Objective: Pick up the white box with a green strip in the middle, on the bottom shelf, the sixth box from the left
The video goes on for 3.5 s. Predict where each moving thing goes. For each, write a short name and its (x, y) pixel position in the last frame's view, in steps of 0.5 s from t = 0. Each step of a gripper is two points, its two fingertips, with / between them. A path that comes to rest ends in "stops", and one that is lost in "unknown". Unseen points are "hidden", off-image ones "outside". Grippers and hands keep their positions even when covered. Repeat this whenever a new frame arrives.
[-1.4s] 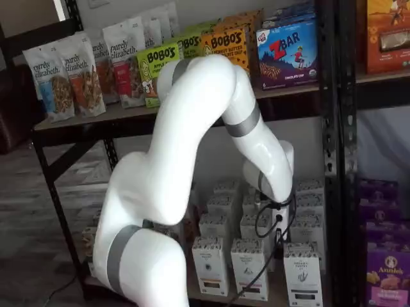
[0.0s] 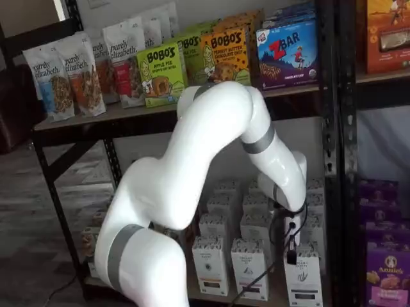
white box with green strip: (303, 277) (303, 277) (303, 277) (303, 277) (303, 277) (302, 278) (298, 284) (290, 294)
gripper: (292, 260)/(292, 237) (295, 266)/(296, 244) (295, 268)/(295, 248) (294, 266)/(294, 249) (293, 267)/(293, 250) (292, 267)/(292, 253) (288, 273)/(289, 259) (275, 283)/(276, 268)

